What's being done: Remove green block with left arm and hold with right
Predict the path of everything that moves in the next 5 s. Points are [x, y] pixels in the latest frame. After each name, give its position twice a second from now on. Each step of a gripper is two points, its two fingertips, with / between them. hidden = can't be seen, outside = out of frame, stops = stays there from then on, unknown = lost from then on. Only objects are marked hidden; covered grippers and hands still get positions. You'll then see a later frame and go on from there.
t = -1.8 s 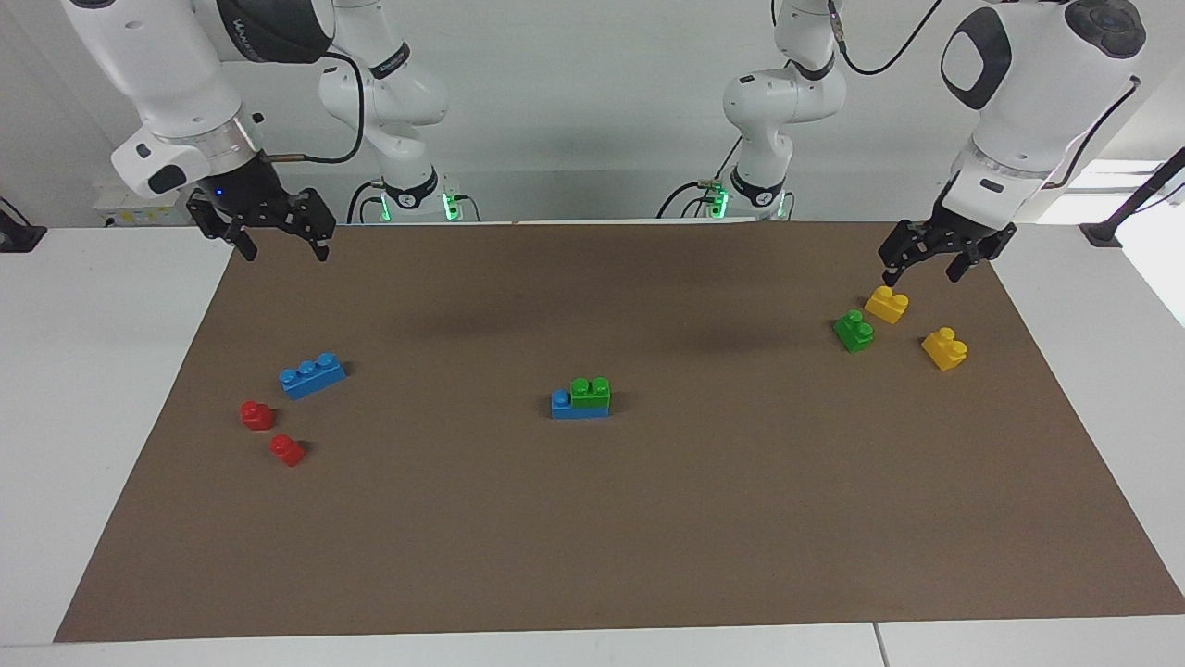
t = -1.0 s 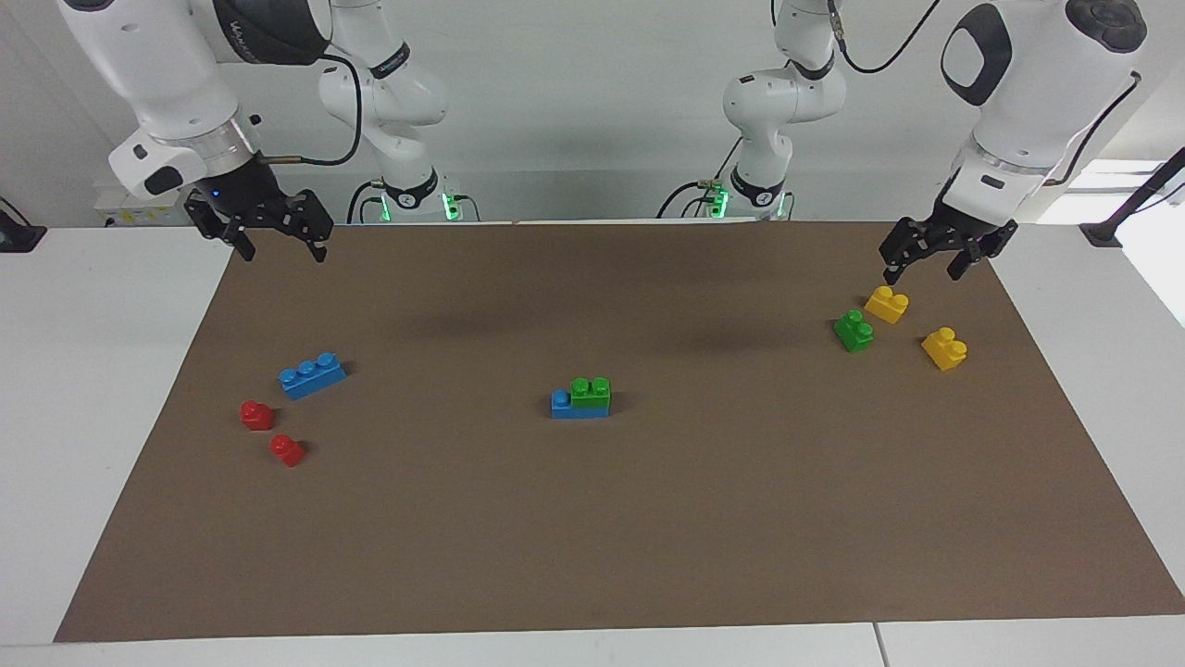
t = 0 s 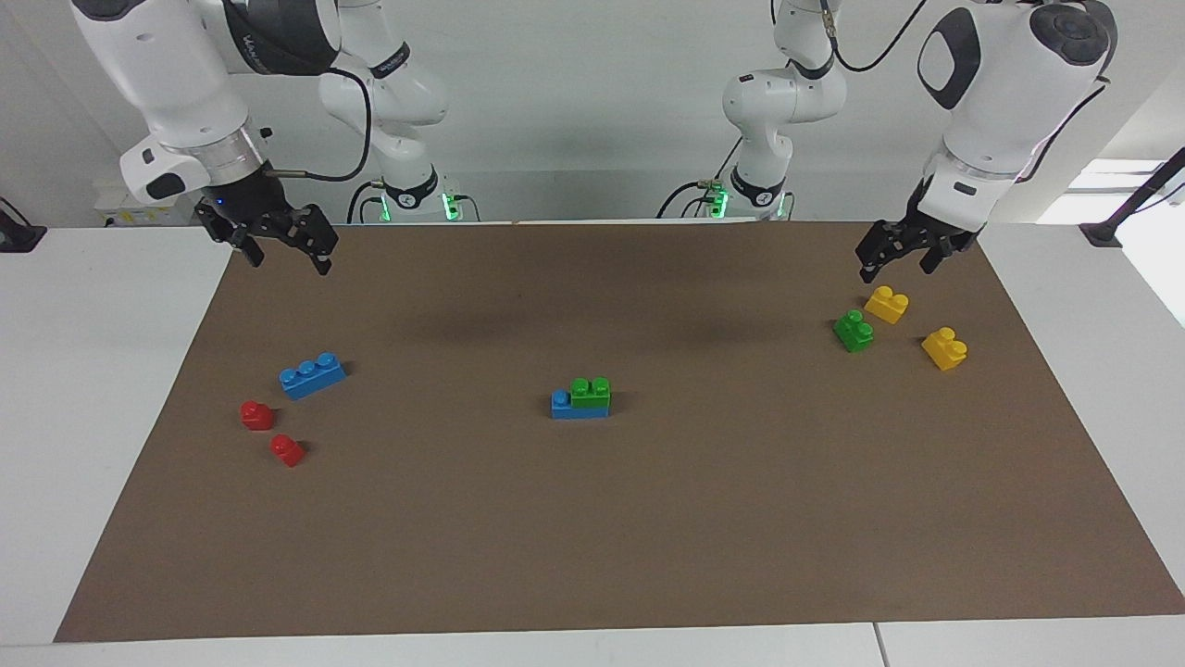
robot's left gripper: [870, 278]/[927, 269] [826, 280]/[872, 258] [797, 282]/[833, 251] [746, 298]/[749, 257] [699, 318]/[690, 277] [665, 353]/[654, 311] [644, 370]/[634, 327] [623, 392]/[612, 348] [623, 406]/[609, 362] [619, 412]/[605, 368] [608, 413]/[594, 370]
robot's right gripper: [261, 263]/[324, 270] [303, 262]/[350, 284] [384, 275]/[406, 309] [443, 311]/[450, 355] [480, 331]/[480, 379] [515, 344]/[514, 392] [530, 359]/[529, 406] [552, 373]/[551, 420] [555, 378]/[554, 422] [569, 388]/[569, 431] [567, 396]/[566, 436]

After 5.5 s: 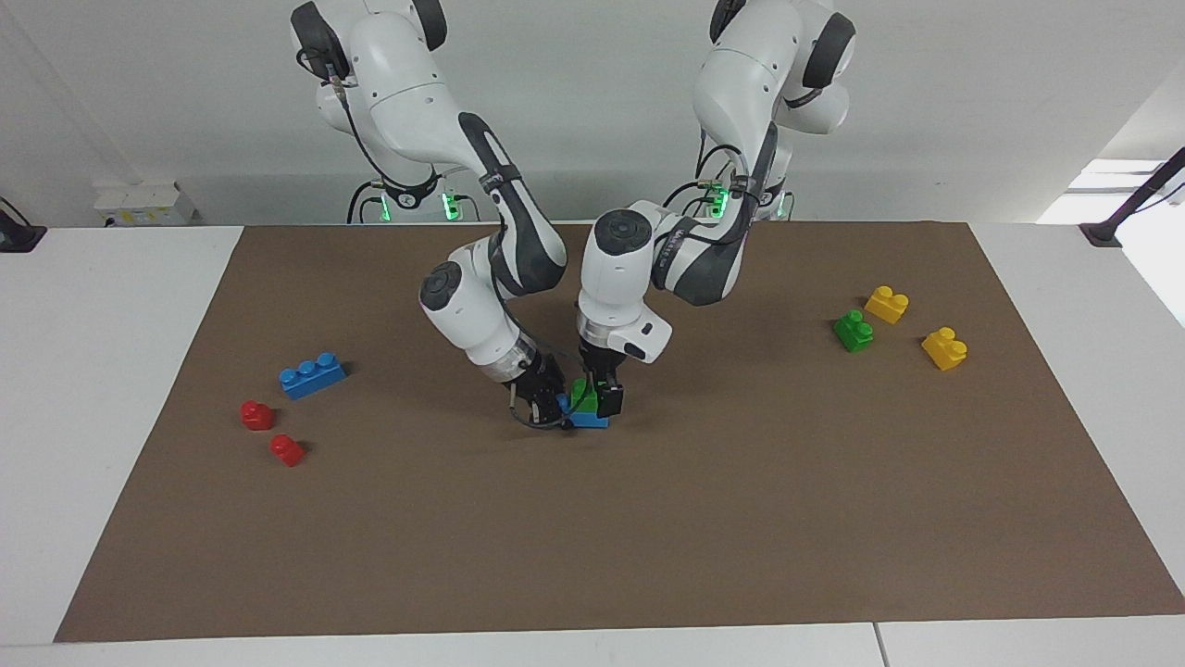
green block: [589, 396] [589, 396] [589, 393] [610, 378] [681, 355] [745, 363] [803, 370] [846, 371] [888, 372] [893, 388] [898, 406]
long blue block: [581, 413] [581, 413] [583, 412] [583, 413] [563, 414] [494, 414] [409, 411] [380, 414] [354, 417] [344, 419] [344, 422]
robot's left gripper: [603, 416]/[590, 374] [604, 416]/[591, 377] [601, 409]/[597, 393] [622, 397]/[616, 381] [692, 366]/[685, 349] [771, 380]/[767, 363] [846, 388]/[846, 371] [892, 382]/[895, 367] [900, 391]/[904, 377] [903, 404]/[907, 390] [908, 422]/[912, 408]
robot's right gripper: [571, 411]/[569, 427] [570, 411]/[570, 427] [570, 411]/[570, 427] [570, 412]/[570, 428] [561, 413]/[562, 430] [471, 416]/[472, 434] [377, 414]/[377, 432] [352, 417]/[353, 434] [346, 421]/[347, 437] [337, 423]/[336, 440] [338, 424]/[337, 441]

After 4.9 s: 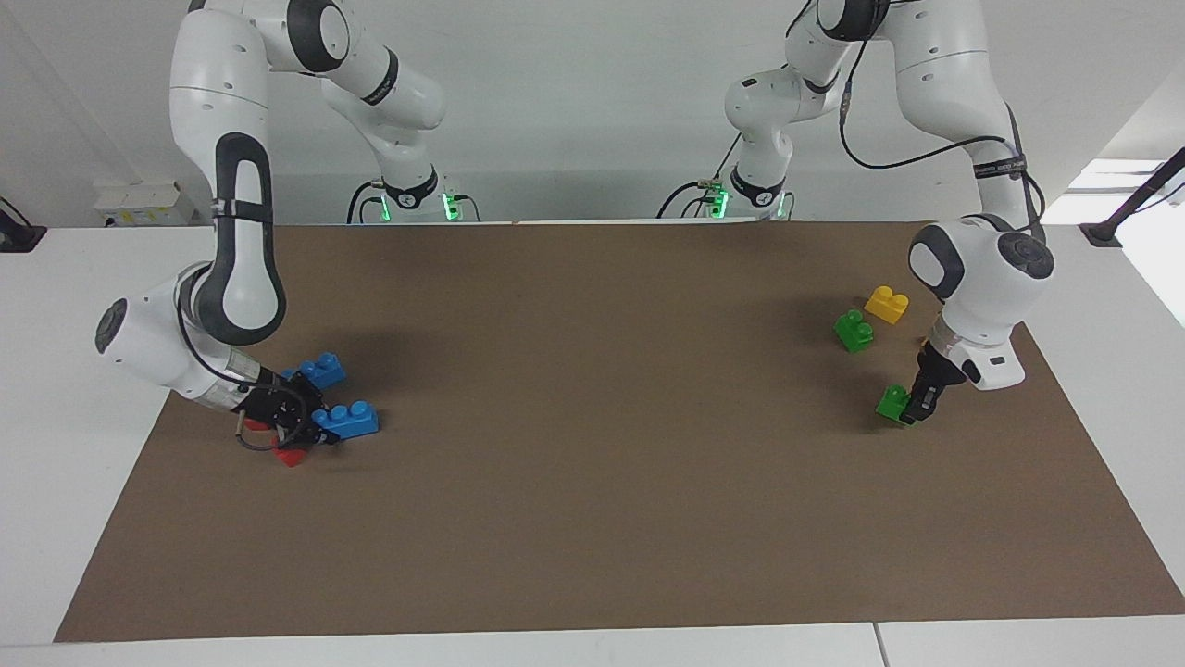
robot's left gripper: [908, 419]/[912, 405] [908, 427]/[912, 414] [908, 436]/[921, 403] [926, 441]/[940, 408] [943, 411]/[979, 383] [925, 360]/[977, 343] [914, 328]/[970, 314] [904, 313]/[961, 301] [886, 276]/[944, 265] [878, 262]/[933, 252] [871, 263]/[927, 254]
robot's right gripper: [338, 424]/[337, 441] [339, 422]/[337, 446] [337, 416]/[336, 451] [325, 406]/[322, 443] [305, 370]/[314, 407] [287, 315]/[323, 337] [283, 275]/[343, 281] [265, 255]/[336, 252] stops

